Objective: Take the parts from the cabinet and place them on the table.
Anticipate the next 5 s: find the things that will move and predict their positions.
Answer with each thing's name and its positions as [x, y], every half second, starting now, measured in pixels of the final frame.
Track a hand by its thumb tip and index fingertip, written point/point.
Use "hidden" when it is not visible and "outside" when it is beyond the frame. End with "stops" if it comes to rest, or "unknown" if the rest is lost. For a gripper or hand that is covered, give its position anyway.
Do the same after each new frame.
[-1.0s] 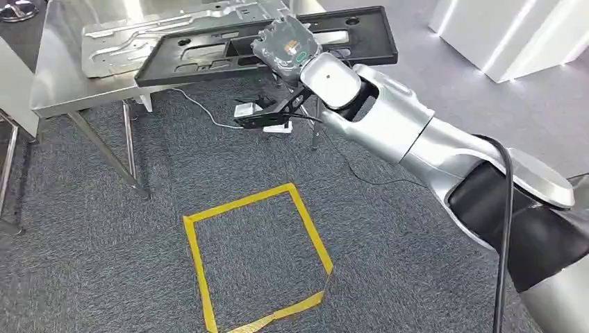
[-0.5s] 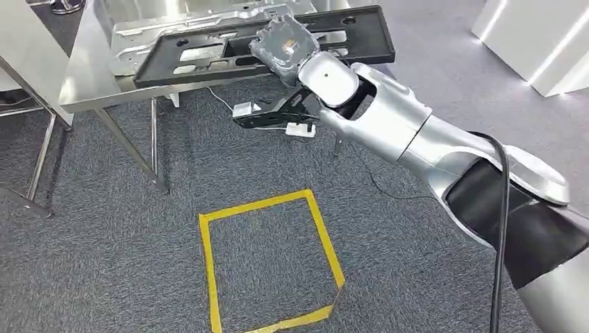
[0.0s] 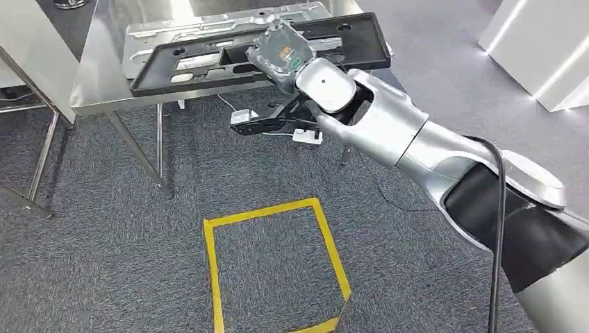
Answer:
black plastic frame: [261, 53] [261, 39] [260, 25] [276, 16] [285, 6] [281, 14] [250, 17] [217, 16] [212, 22] [218, 32] [226, 45]
five-fingered robot hand: [255, 70]/[251, 49] [253, 55]/[249, 34] [251, 40]/[247, 18] [266, 31]/[263, 9] [275, 21]/[272, 0] [272, 29]/[268, 8] [244, 31]/[240, 10] [213, 30]/[209, 9] [208, 37]/[204, 16] [214, 47]/[209, 27] [222, 60]/[217, 40]

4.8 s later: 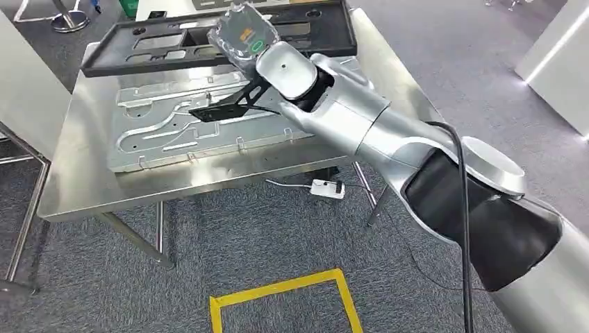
black plastic frame: [222, 38] [230, 52] [229, 54] [239, 85] [245, 99] [256, 119] [259, 137] [258, 151] [248, 151] [255, 140] [247, 125]
five-fingered robot hand: [218, 53]/[213, 33] [227, 67]/[221, 48] [227, 69]/[224, 50] [240, 97]/[237, 80] [251, 112]/[247, 94] [260, 131]/[255, 111] [259, 147]/[248, 111] [257, 158]/[244, 109] [249, 155]/[248, 102] [251, 153]/[253, 102] [255, 150]/[255, 98]

